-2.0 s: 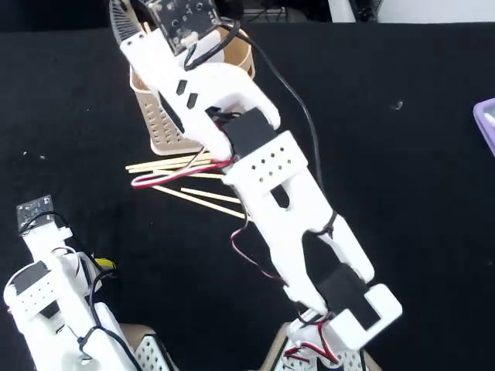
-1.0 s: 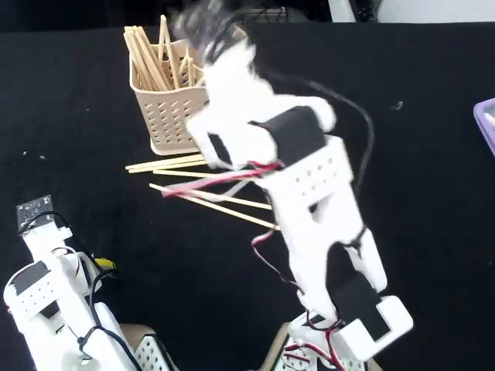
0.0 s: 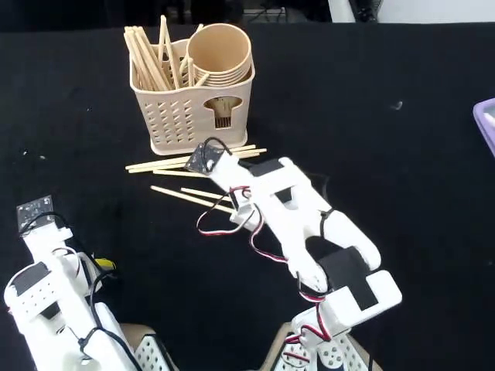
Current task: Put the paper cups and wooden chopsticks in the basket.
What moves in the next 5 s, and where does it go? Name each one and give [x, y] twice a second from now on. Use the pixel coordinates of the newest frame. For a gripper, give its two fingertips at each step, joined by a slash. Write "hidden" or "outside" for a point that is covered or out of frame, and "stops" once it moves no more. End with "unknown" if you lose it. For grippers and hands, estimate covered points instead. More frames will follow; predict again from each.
wooden chopstick: [216, 207] [217, 209] [218, 212] [204, 153] [180, 52] [147, 29] [146, 37] [158, 71] stops
wooden chopstick: [247, 202] [246, 212] [245, 221] [223, 166] [187, 68] [152, 42] [150, 48] [167, 73] stops
left gripper: [113, 271]/[116, 267] [113, 271]/[116, 267] [113, 271]/[116, 267] [113, 271]/[116, 267] [113, 271]/[116, 267] [113, 271]/[116, 267] [113, 271]/[116, 267] [113, 271]/[116, 267] [99, 199]/[104, 192] [118, 182]/[121, 175] [136, 164]/[138, 158]
right gripper: [242, 219]/[254, 200] [244, 223]/[253, 210] [245, 228]/[252, 220] [221, 169]/[229, 164] [180, 68]/[192, 63] [138, 28]/[150, 22] [145, 39]/[167, 32] [201, 74]/[230, 54] [299, 193]/[311, 190] [297, 194]/[307, 192] [295, 195]/[304, 193]

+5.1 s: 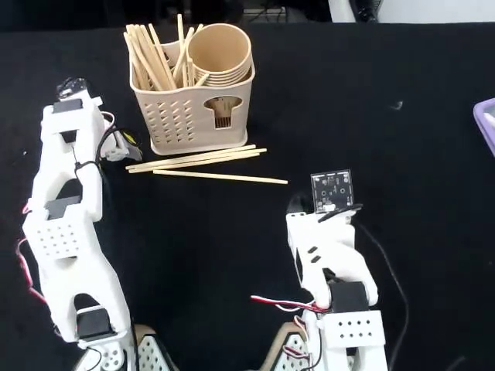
wooden chopstick: [220, 177] [222, 188] [222, 192] [222, 192] [222, 192] [222, 192] [222, 192] [223, 191] [222, 188] [221, 188] [225, 190]
wooden chopstick: [190, 157] [189, 173] [193, 185] [193, 187] [193, 187] [193, 187] [193, 187] [191, 185] [190, 183] [190, 183] [197, 188]
wooden chopstick: [194, 163] [196, 178] [202, 189] [202, 189] [202, 189] [202, 189] [202, 189] [202, 186] [201, 184] [201, 184] [206, 189]
wooden chopstick: [200, 159] [202, 171] [205, 182] [205, 181] [205, 181] [205, 181] [205, 181] [204, 180] [204, 179] [203, 179] [208, 183]
left gripper: [140, 160]/[142, 155] [143, 192]/[147, 188] [146, 218]/[149, 213] [141, 213]/[144, 206] [168, 235]/[175, 233] [167, 230]/[183, 234] [164, 211]/[193, 224] [169, 199]/[200, 216] [170, 196]/[200, 216] [170, 196]/[200, 216] [184, 200]/[200, 212]

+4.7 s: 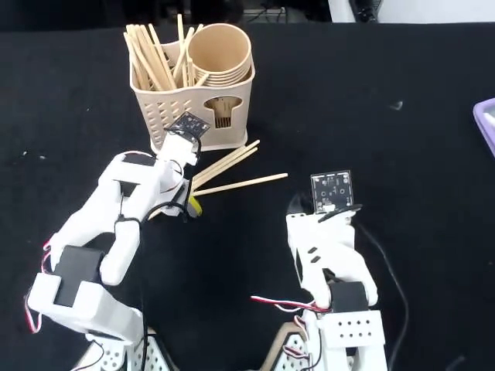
wooden chopstick: [221, 188] [227, 192] [213, 199] [204, 222] [204, 230] [203, 215] [218, 217] [201, 167] [177, 104] [156, 53] [152, 50]
wooden chopstick: [190, 183] [202, 191] [203, 199] [187, 225] [185, 222] [190, 214] [202, 216] [198, 219] [189, 221] [183, 223] [183, 223]
wooden chopstick: [201, 184] [210, 192] [207, 202] [197, 227] [195, 227] [192, 220] [212, 215] [196, 164] [172, 102] [152, 52] [149, 48]
wooden chopstick: [203, 179] [210, 186] [211, 197] [205, 218] [202, 219] [196, 216] [209, 216] [209, 217] [205, 218] stops
left gripper: [170, 196]/[200, 216] [193, 202]/[200, 210] [188, 212]/[195, 219] [178, 229]/[186, 238] [168, 228]/[181, 244] [174, 227]/[181, 235] [191, 227]/[198, 232] [183, 182]/[191, 186] [168, 127]/[178, 128] [155, 79]/[166, 77] [149, 58]/[159, 55]

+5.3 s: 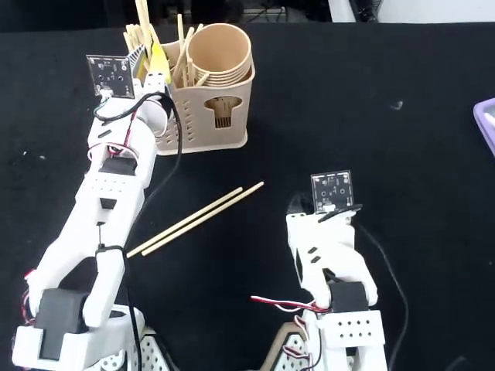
wooden chopstick: [149, 48] [169, 75] [175, 82] stops
wooden chopstick: [183, 223] [183, 223] [183, 223] [180, 222] [177, 219] [174, 217] [157, 132] [140, 46] [136, 32] [142, 43] [151, 68]
wooden chopstick: [147, 46] [179, 85] [187, 95] stops
wooden chopstick: [203, 219] [203, 219] [203, 219] [200, 216] [197, 213] [194, 210] [168, 121] [139, 36] [132, 25] [142, 39] [160, 73]
left gripper: [145, 45]/[155, 42] [134, 37]/[149, 33] [175, 128]/[192, 121] [188, 165]/[202, 161] [190, 182]/[201, 182] [193, 199]/[200, 204] [160, 151]/[169, 154] [127, 72]/[138, 71] [122, 18]/[135, 15] [121, 43]/[134, 41] [109, 114]/[123, 114]

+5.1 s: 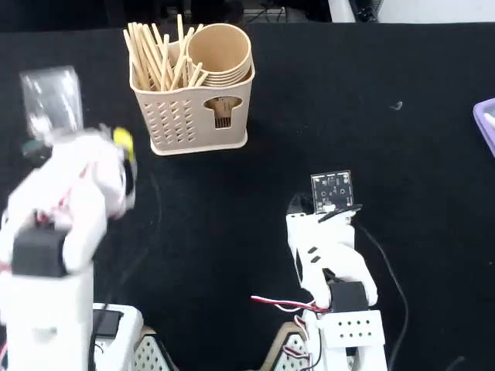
left gripper: [107, 128]/[121, 129] [79, 213]/[90, 211] [99, 238]/[107, 236] [108, 246]/[114, 244] [118, 246]/[124, 245] [125, 247]/[131, 245] stops
right gripper: [295, 196]/[303, 193] [296, 196]/[305, 193] [297, 233]/[305, 231] [297, 246]/[305, 243] [302, 249]/[309, 247] [306, 252]/[313, 250] stops

